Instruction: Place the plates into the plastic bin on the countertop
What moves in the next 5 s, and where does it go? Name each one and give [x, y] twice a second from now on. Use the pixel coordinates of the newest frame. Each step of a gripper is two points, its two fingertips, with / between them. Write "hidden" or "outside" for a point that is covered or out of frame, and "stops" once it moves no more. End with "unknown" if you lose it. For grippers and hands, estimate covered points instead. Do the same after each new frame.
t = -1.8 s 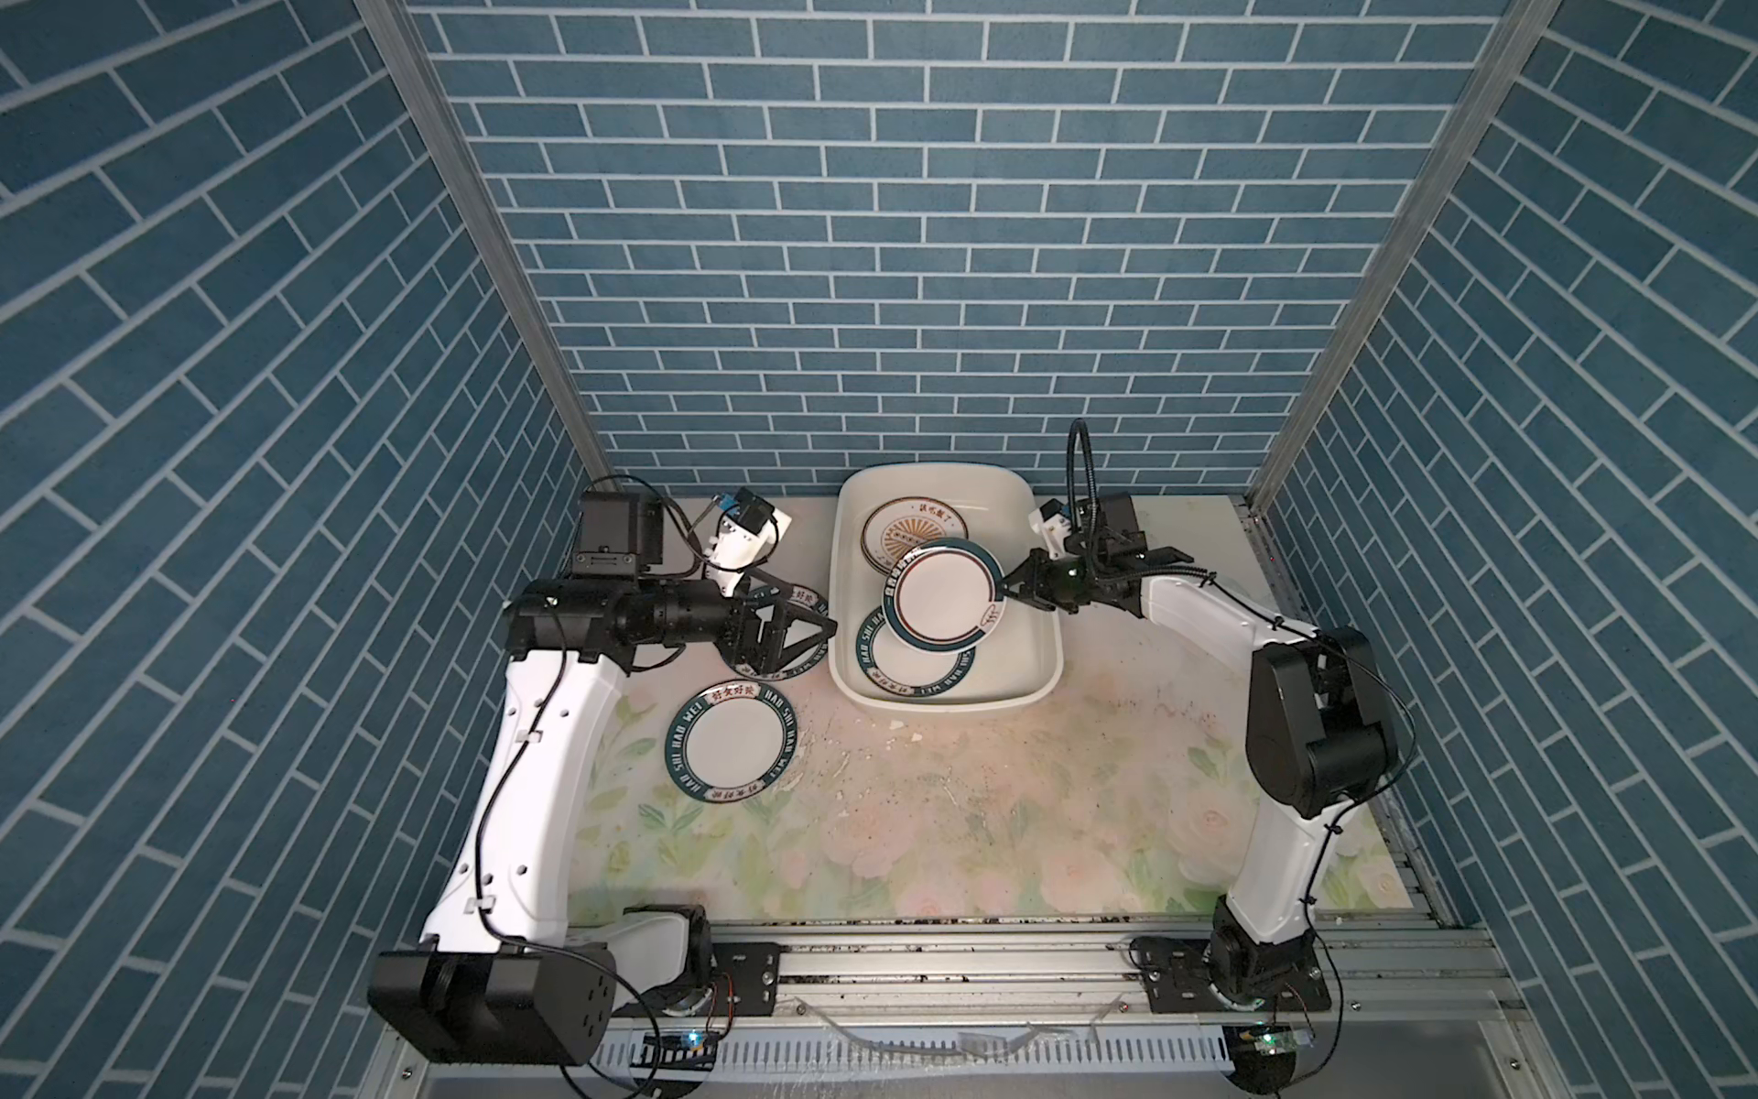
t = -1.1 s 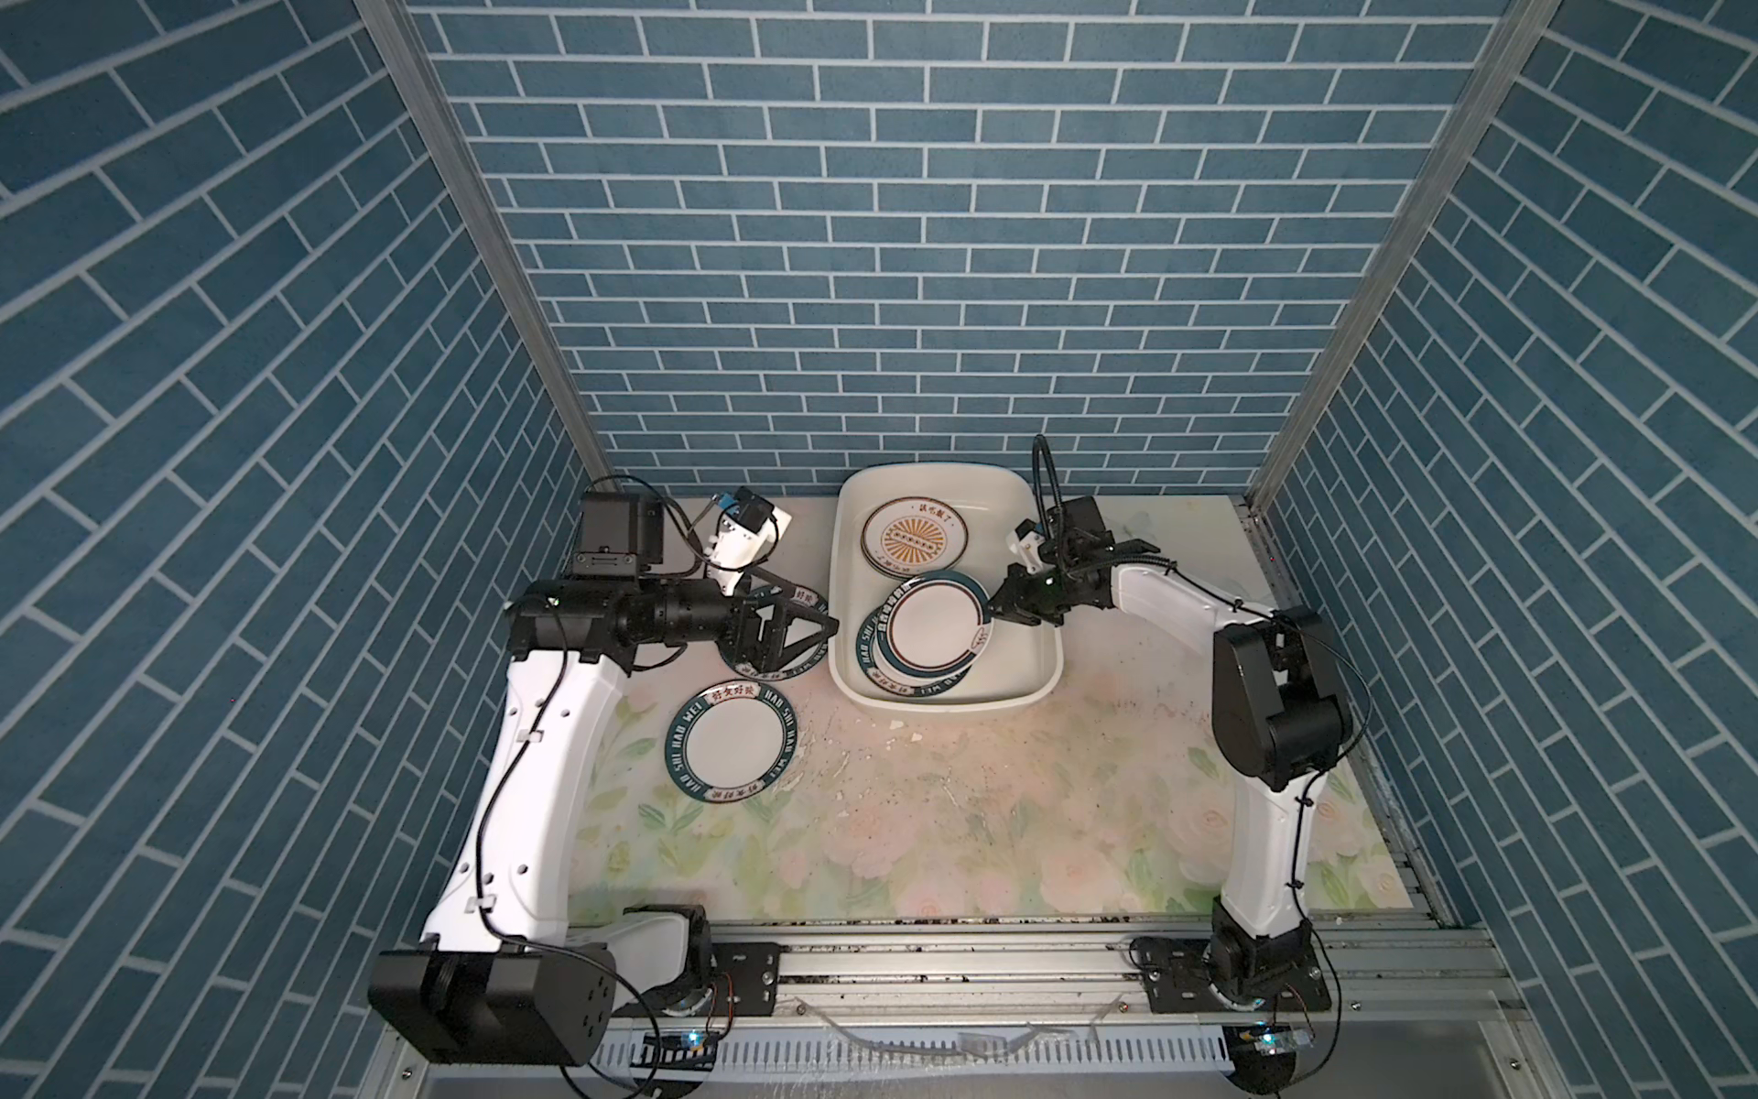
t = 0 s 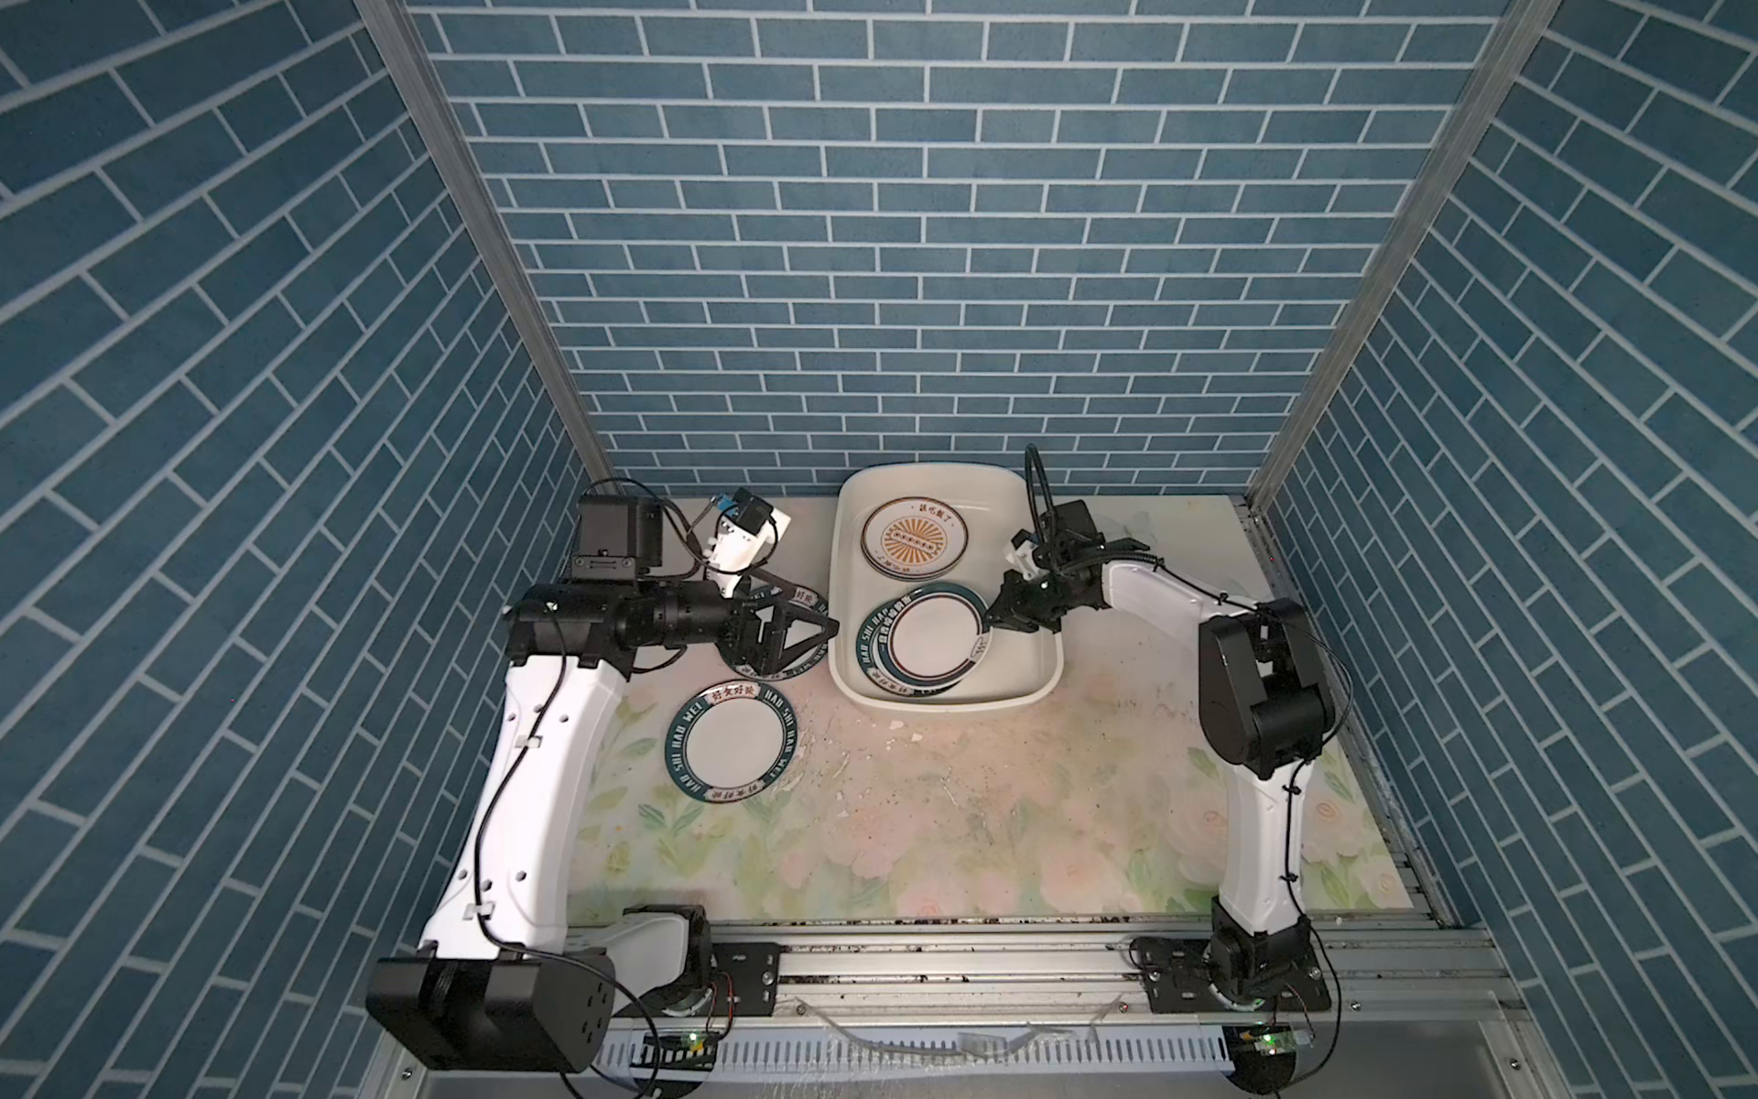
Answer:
robot's left gripper: [795, 590]/[835, 626] [795, 590]/[835, 628] [795, 592]/[835, 630] [795, 592]/[835, 630] [788, 591]/[833, 625] [696, 581]/[765, 588] [681, 630]/[742, 639] [670, 668]/[722, 677] [664, 698]/[710, 707] [653, 723]/[697, 730] [662, 735]/[695, 738]
robot's right gripper: [984, 621]/[985, 622] [981, 621]/[986, 623] [978, 626]/[984, 628] [977, 635]/[983, 638] [978, 632]/[988, 635] [1004, 560]/[1016, 563] [1027, 616]/[1038, 619] [1030, 627]/[1042, 630] stops

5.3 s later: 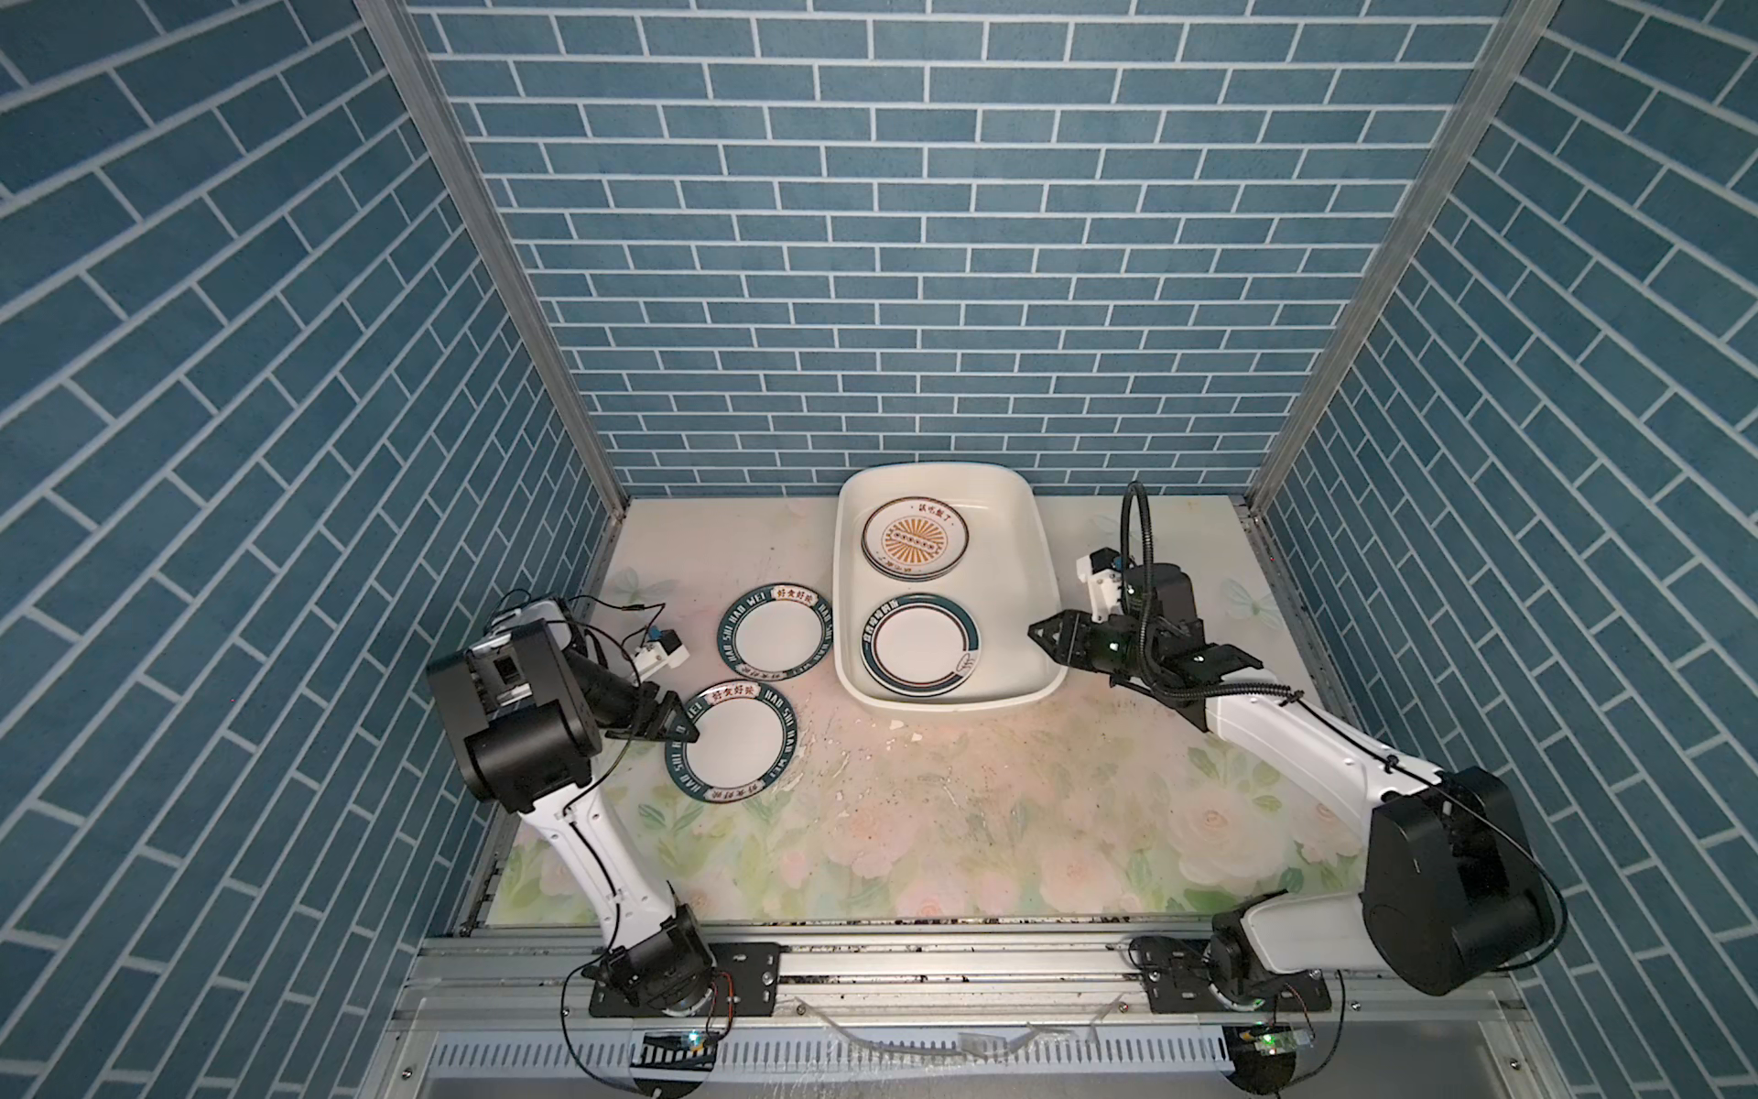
robot's left gripper: [667, 737]/[696, 739] [681, 735]/[704, 735] [685, 734]/[702, 734] [685, 734]/[700, 734] [687, 734]/[697, 734] [690, 730]/[696, 730] [696, 728]/[699, 728] [696, 717]/[698, 717] [695, 712]/[696, 712] stops

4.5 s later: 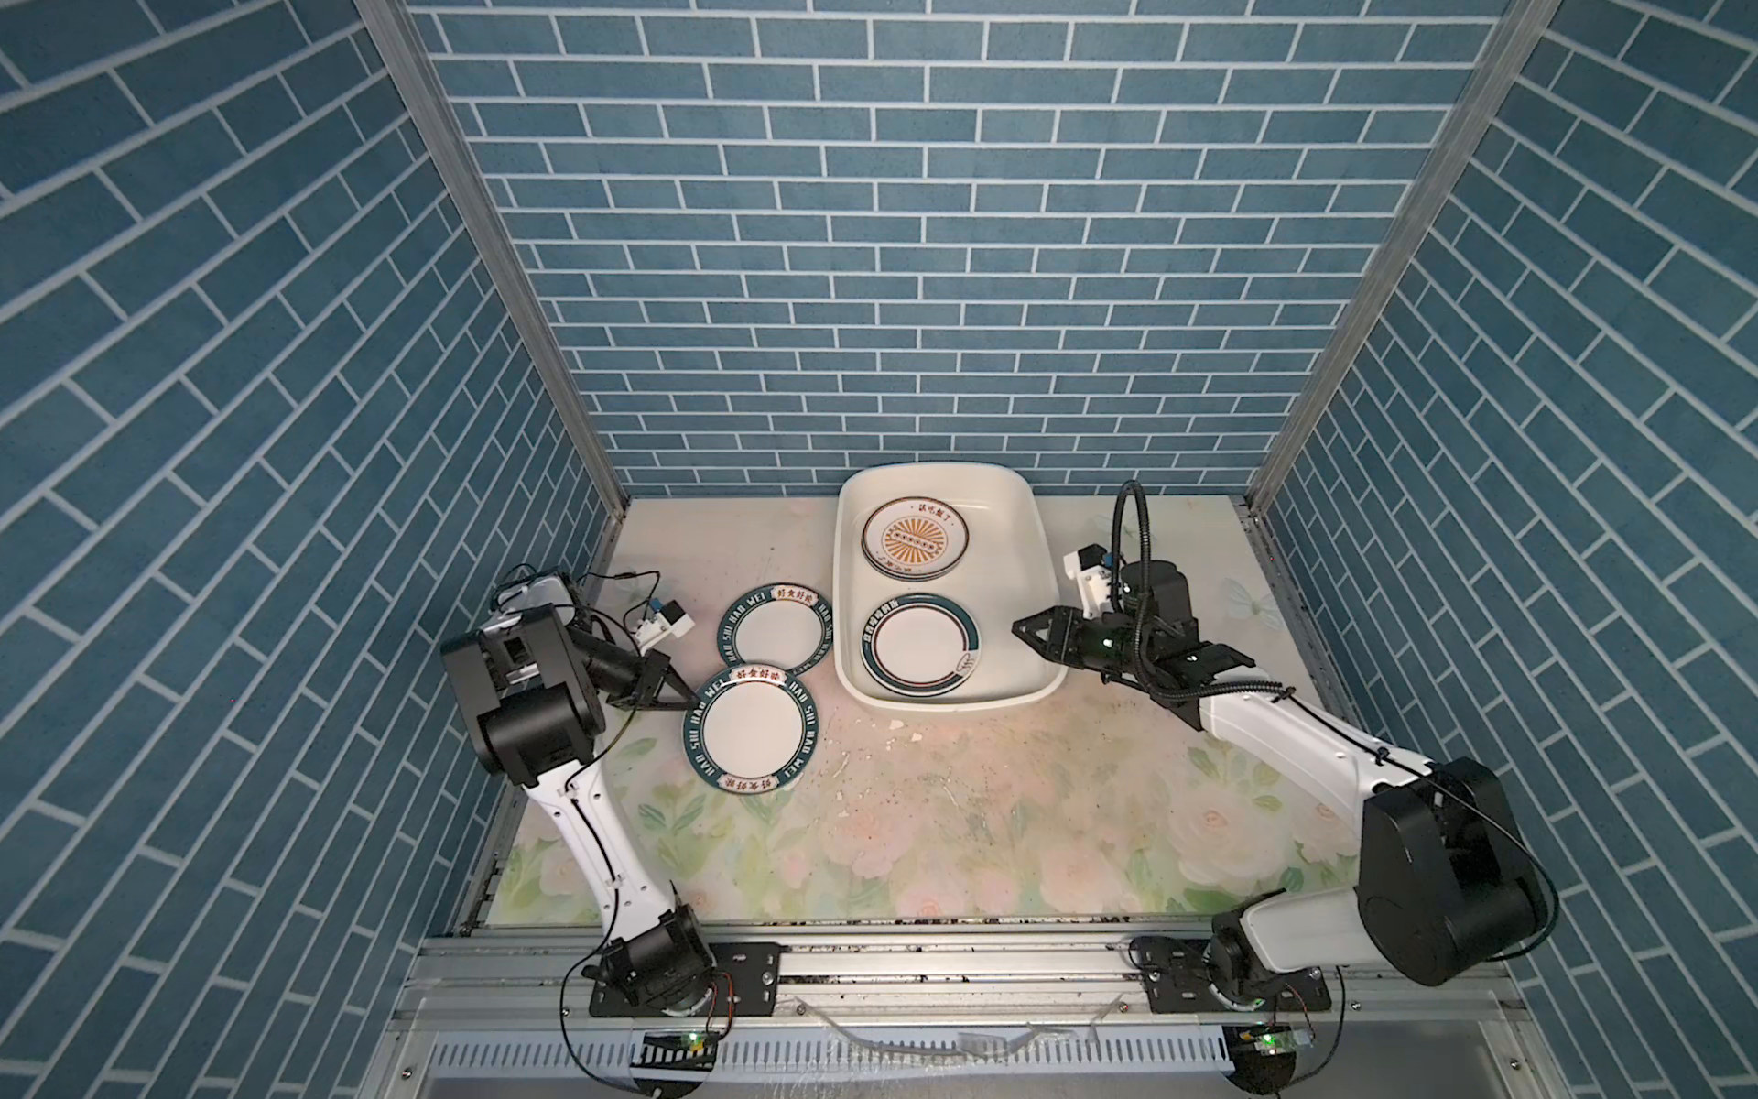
white plate with lettered green rim: [750, 728] [751, 721] [752, 712] [750, 692] [750, 677] [751, 662] [754, 647] [760, 641] [763, 638] stops
robot's left gripper: [695, 706]/[697, 705] [698, 704]/[700, 704] [698, 694]/[699, 694] [694, 676]/[695, 675] [692, 656]/[693, 656] [692, 642]/[693, 642] [691, 631]/[692, 631] [698, 623]/[700, 623] [703, 620]/[704, 620] stops
robot's right gripper: [1014, 627]/[1025, 631] [1009, 626]/[1020, 629] [972, 618]/[984, 620] [917, 635]/[929, 636] [887, 646]/[900, 646] [858, 646]/[872, 645] [841, 633]/[855, 632] [828, 633]/[843, 631] [817, 637]/[831, 634] [820, 635]/[827, 634] [818, 623]/[820, 622]

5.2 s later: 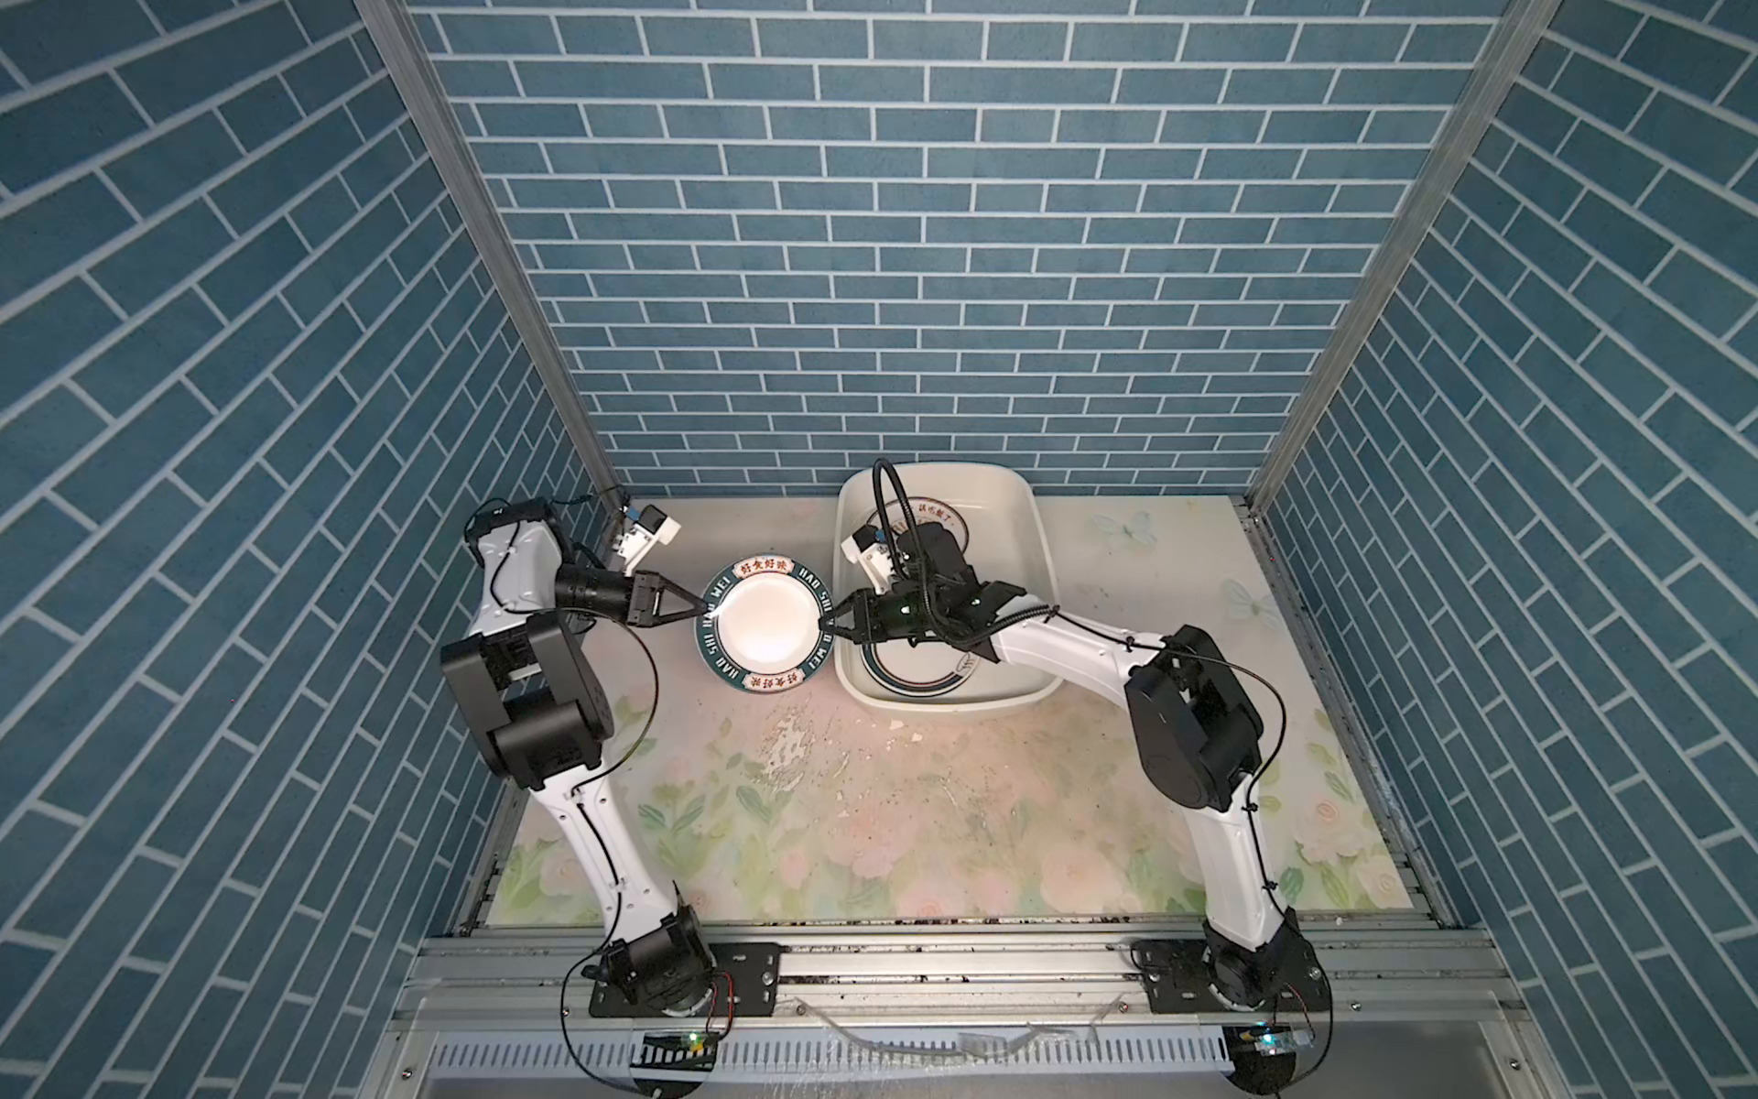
white plate with lettered green rim: [766, 624] [780, 610] [830, 580] [891, 567] [925, 582] [935, 592] [937, 598] [937, 608] [937, 619] stops
robot's left gripper: [705, 608]/[706, 608] [699, 599]/[711, 599] [680, 577]/[700, 573] [668, 516]/[729, 526] [680, 540]/[747, 540] [709, 535]/[769, 543] [722, 531]/[778, 541] stops
robot's right gripper: [820, 624]/[821, 624] [833, 619]/[834, 619] [875, 590]/[876, 591] [949, 573]/[950, 574] [977, 602]/[978, 602] [992, 606]/[993, 606] [986, 616]/[988, 616] [984, 618]/[985, 618] stops

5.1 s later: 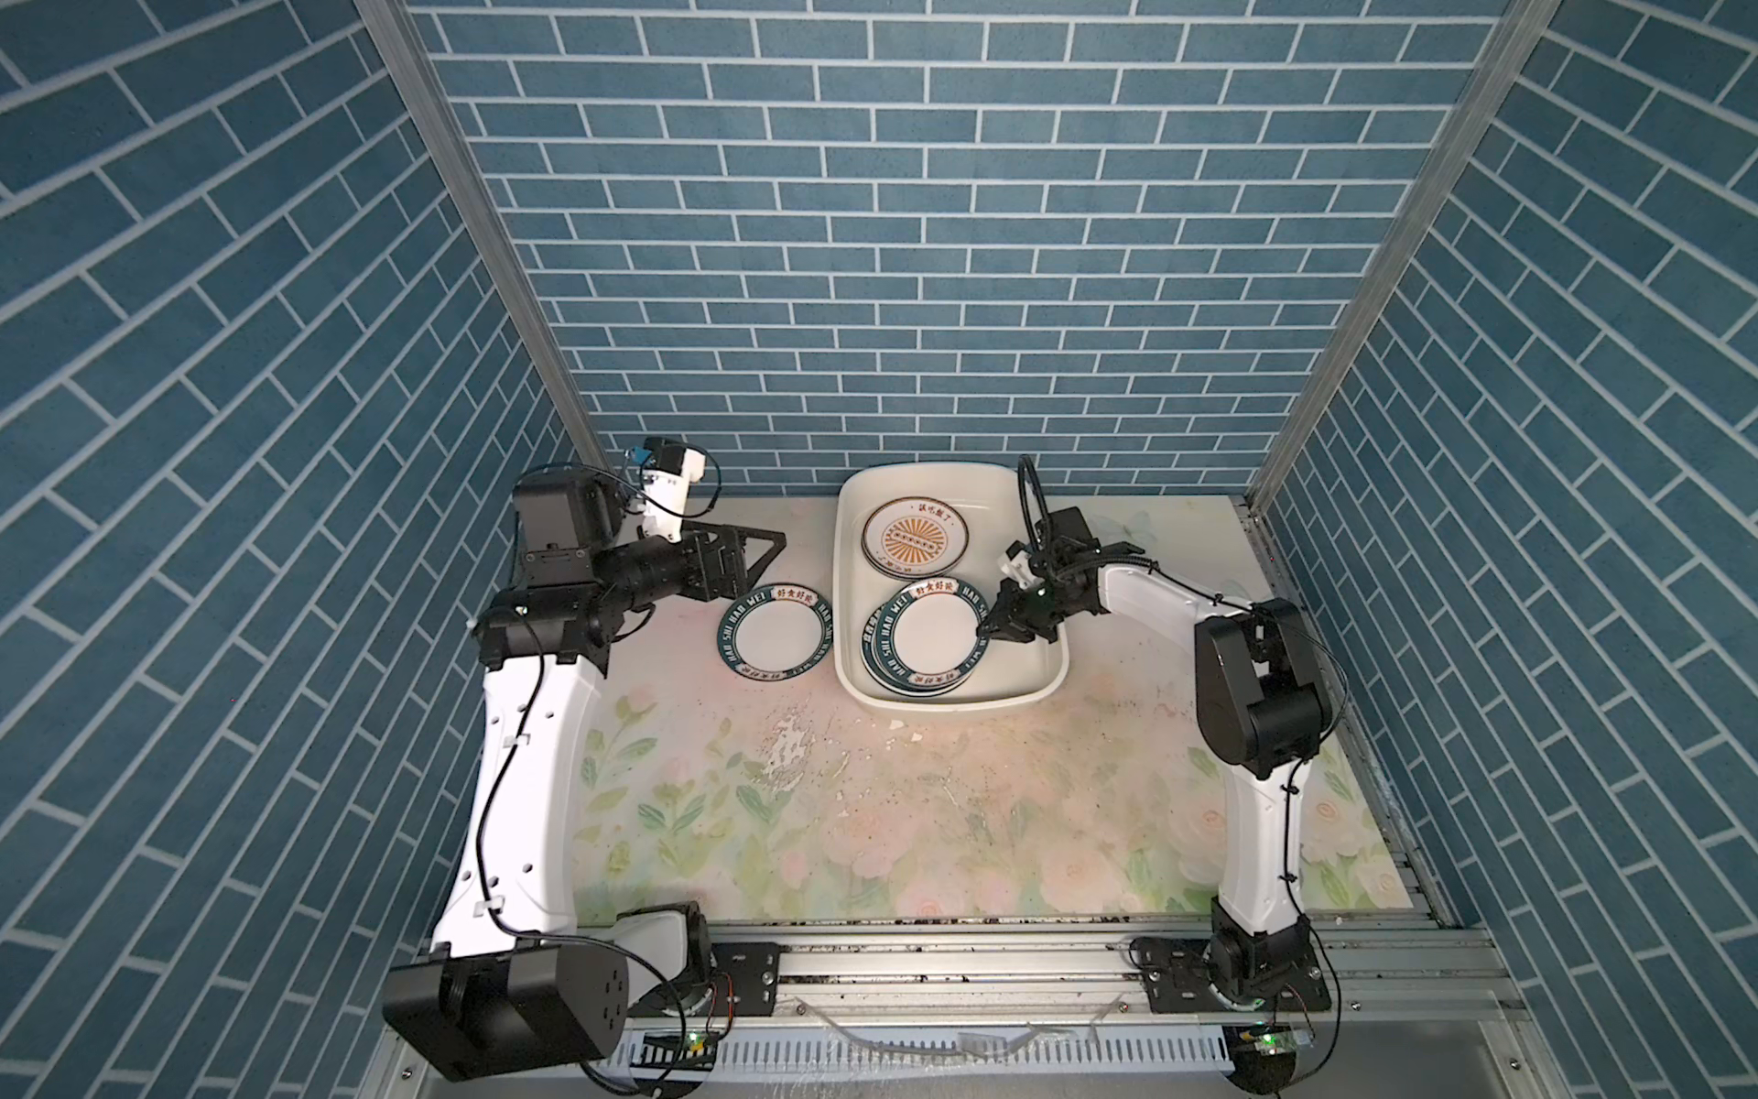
robot's left gripper: [730, 530]/[782, 538] [730, 529]/[782, 537] [730, 529]/[783, 537] [730, 529]/[783, 537] [730, 529]/[782, 536] [732, 529]/[783, 536] [729, 542]/[785, 545] [678, 598]/[735, 569] [671, 627]/[720, 589] [692, 656]/[728, 614] [694, 660]/[729, 622]

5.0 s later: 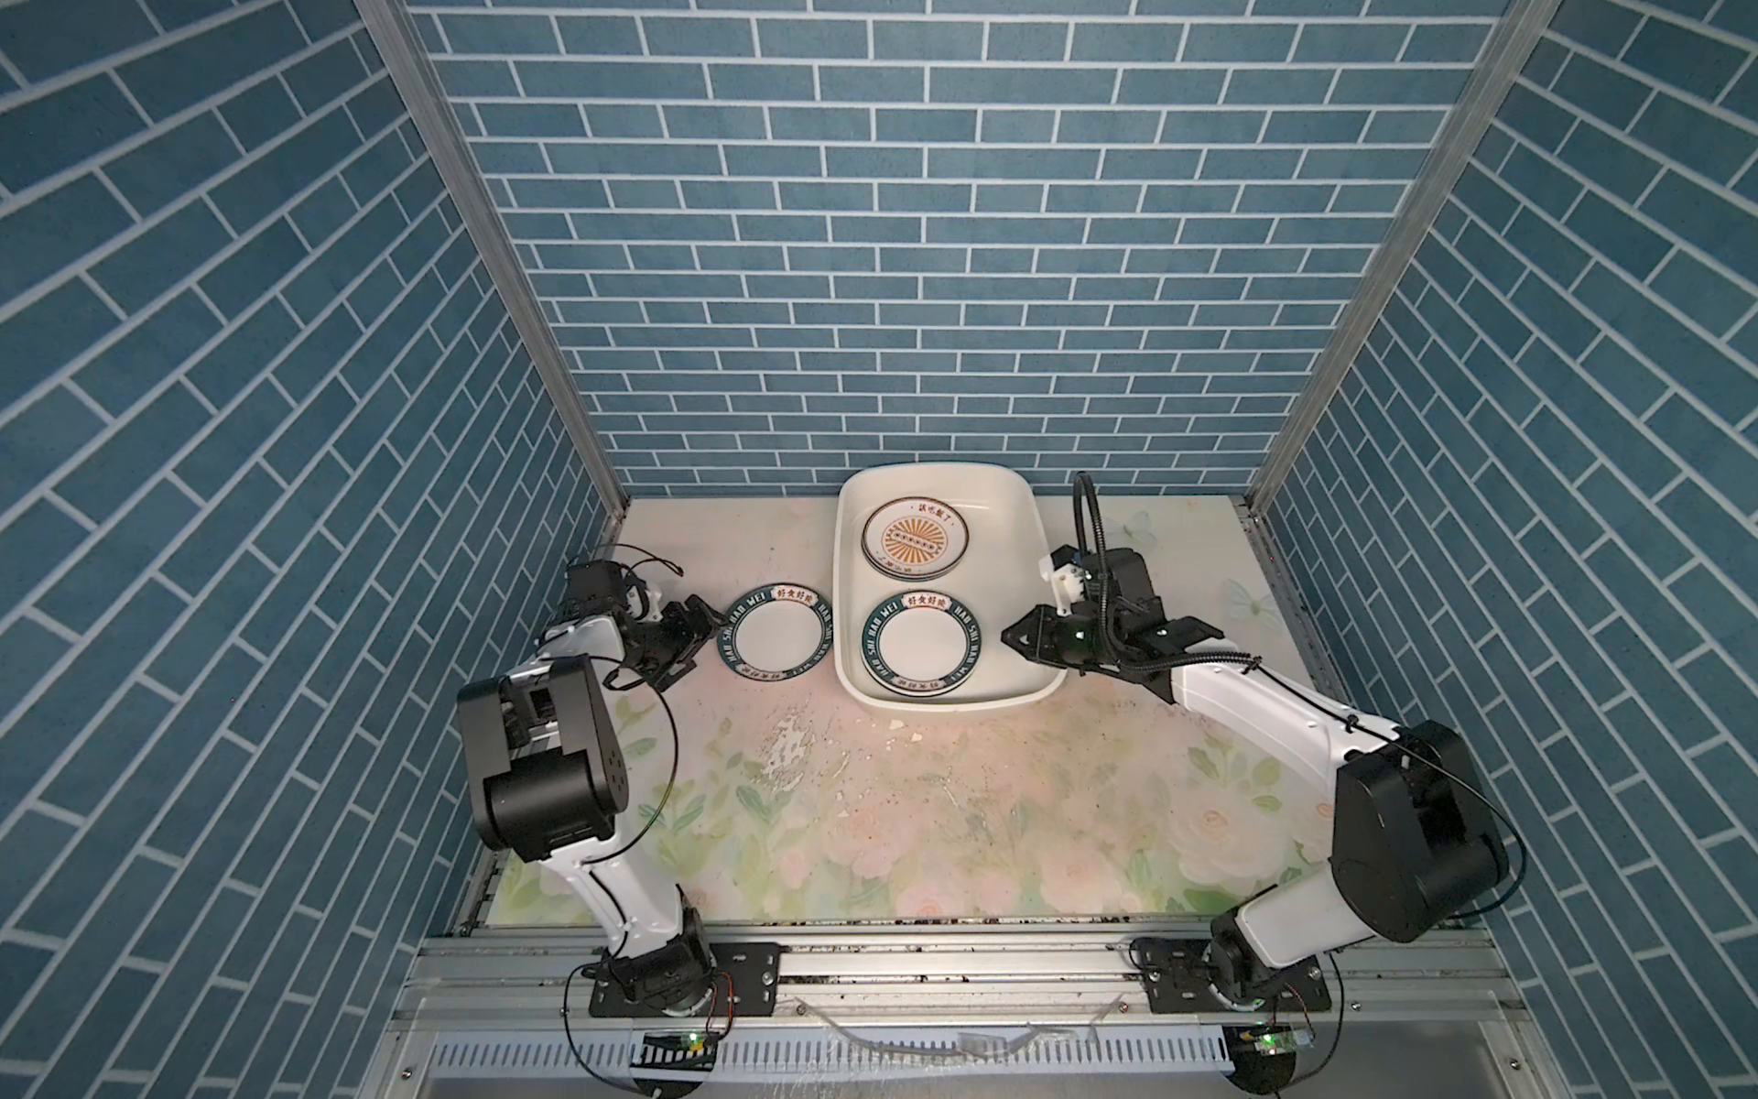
white plate with lettered green rim: [775, 632] [775, 632] [775, 632] [777, 632] [780, 629] [786, 629] [784, 628] [775, 622] [761, 610] [743, 595] [744, 566]
robot's left gripper: [694, 660]/[729, 622] [708, 654]/[740, 622] [713, 659]/[745, 627] [726, 648]/[756, 618] [731, 647]/[753, 625] [738, 650]/[747, 640] [739, 650]/[742, 646] [727, 640]/[729, 638] [712, 631]/[714, 628] [694, 615]/[696, 612] [689, 592]/[692, 589]

